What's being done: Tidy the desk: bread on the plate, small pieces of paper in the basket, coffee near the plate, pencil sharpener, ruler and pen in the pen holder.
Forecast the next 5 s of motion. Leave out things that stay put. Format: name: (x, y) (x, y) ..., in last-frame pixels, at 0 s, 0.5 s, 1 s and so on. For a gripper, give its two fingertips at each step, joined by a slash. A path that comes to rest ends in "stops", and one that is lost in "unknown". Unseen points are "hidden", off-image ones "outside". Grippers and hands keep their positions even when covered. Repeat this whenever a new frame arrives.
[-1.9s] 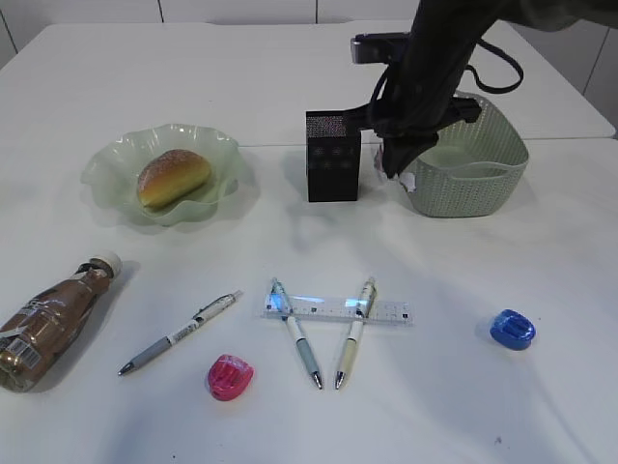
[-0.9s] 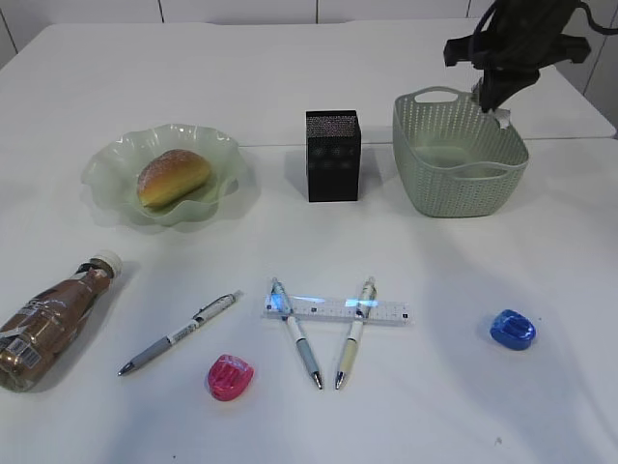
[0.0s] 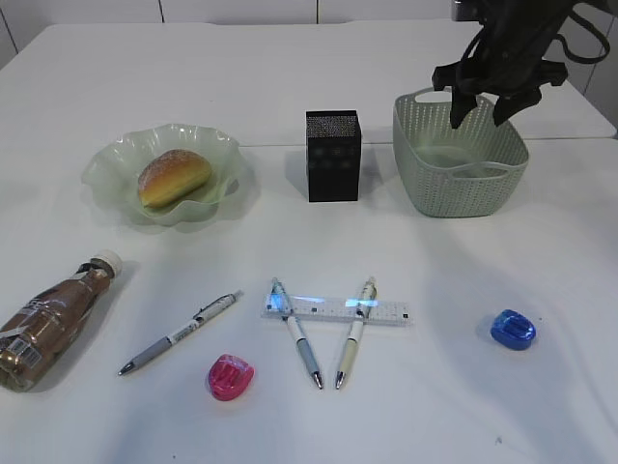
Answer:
robot's left gripper: outside outside outside outside/(28, 41) outside/(37, 175) (31, 247)/(83, 255) (36, 277)/(86, 288) (40, 291)/(89, 301) (47, 308)/(96, 317) (48, 308)/(78, 315) (50, 307)/(75, 314)
robot's right gripper: (457, 123)/(494, 122) (472, 109)/(514, 106) (512, 77)/(561, 73) (565, 130)/outside (579, 114)/outside stops

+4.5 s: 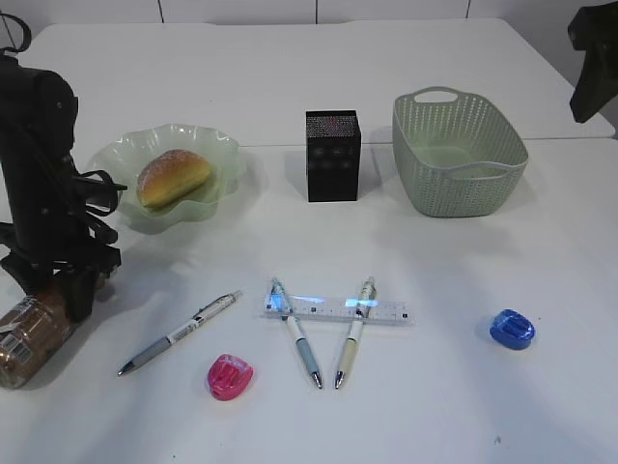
brown coffee bottle: (49, 321) (51, 315) (50, 278) (40, 186) (34, 169) (37, 155) (58, 160) (80, 197) (91, 214) stops
robot's left gripper: (48, 308)/(79, 315) (49, 307)/(74, 314) (60, 272)/(86, 276) (47, 169)/(75, 172) (34, 156)/(64, 160) (18, 128)/(48, 127) (44, 142)/(72, 140) (64, 176)/(90, 174) (79, 202)/(105, 201) (73, 199)/(115, 199) (67, 183)/(111, 183)
robot's right gripper: (577, 114)/outside (578, 114)/outside (578, 114)/outside (578, 114)/outside (578, 114)/outside (582, 114)/outside (593, 114)/outside stops

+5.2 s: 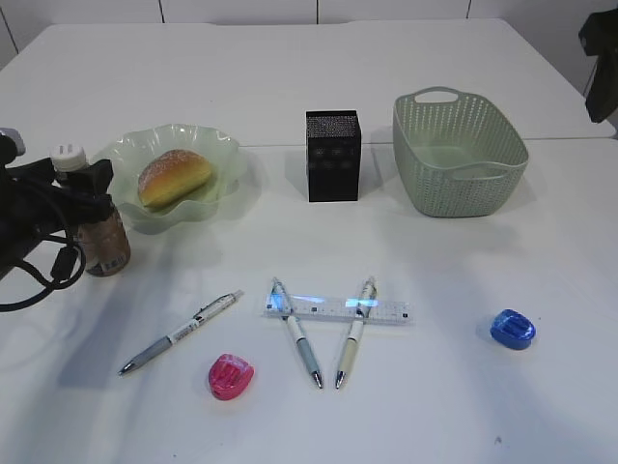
robot's left gripper: (61, 168)/(106, 169) (50, 148)/(97, 151) (32, 123)/(82, 127) outside/(26, 86) outside outside outside outside outside stops
robot's right gripper: (594, 114)/outside (594, 114)/outside (601, 114)/outside (592, 104)/outside (570, 98)/outside (577, 214)/outside (554, 243)/(605, 233) (518, 280)/(557, 261) (511, 293)/(545, 271) (504, 302)/(538, 276) (495, 322)/(529, 298)

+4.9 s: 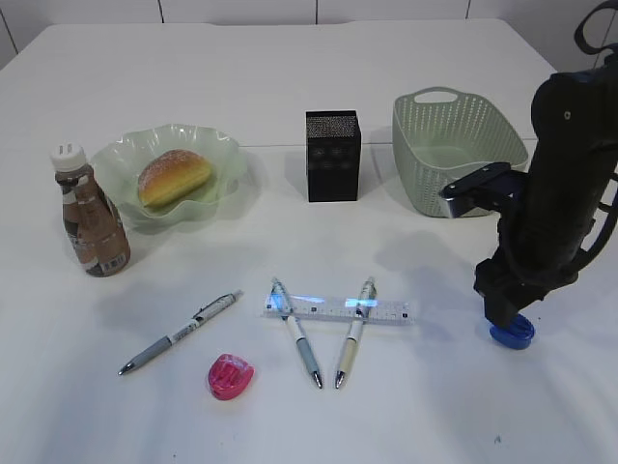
blue pencil sharpener: (512, 330) (512, 330) (512, 330) (512, 330) (512, 330) (512, 332) (514, 333) (505, 308) (462, 246) (420, 154) (395, 96)
robot's right gripper: (498, 321)/(532, 295) (493, 333)/(527, 308) (491, 333)/(525, 309) (489, 346)/(523, 322) (489, 348)/(522, 324) (494, 344)/(516, 327) (498, 345)/(519, 329) (488, 318)/(512, 307) (442, 253)/(468, 248) (404, 156)/(430, 154) (369, 106)/(395, 104)

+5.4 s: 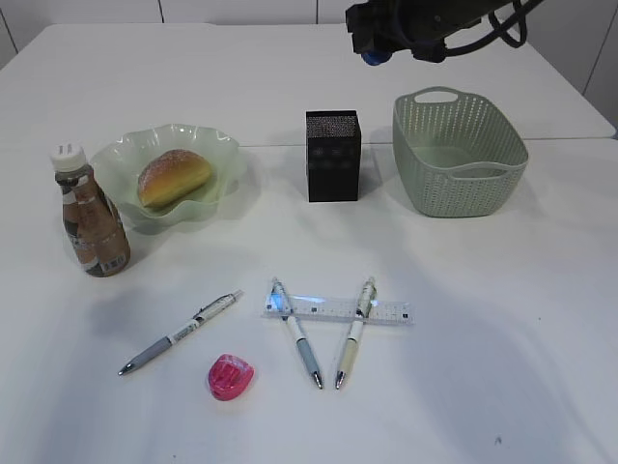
robot's right gripper: (363, 50)/(389, 49) (335, 73)/(360, 70) (332, 99)/(356, 97) (332, 112)/(356, 109) (333, 104)/(357, 101) (333, 108)/(357, 105) (333, 106)/(357, 103) (332, 106)/(358, 103) (331, 106)/(359, 102) (320, 94)/(349, 91) (329, 85)/(357, 77)

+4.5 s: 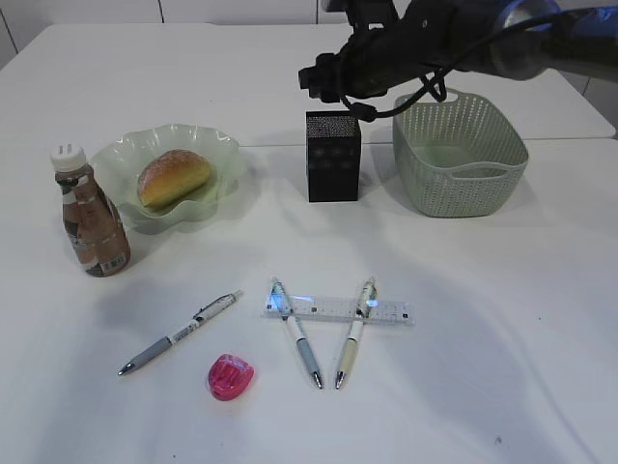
robot's left gripper: outside outside outside outside outside outside (30, 323)/(79, 354) (112, 305)/(157, 335) (181, 332)/(226, 358) (201, 348)/(243, 374) (209, 357)/(251, 383)
robot's right gripper: (320, 94)/(349, 91) (328, 85)/(356, 77) (345, 73)/(376, 68) (370, 92)/(406, 92) (310, 118)/(352, 114) (353, 106)/(395, 97) (389, 96)/(431, 88) (507, 81)/(550, 80) (507, 112)/(548, 111) (507, 121)/(548, 119) (508, 121)/(548, 119)

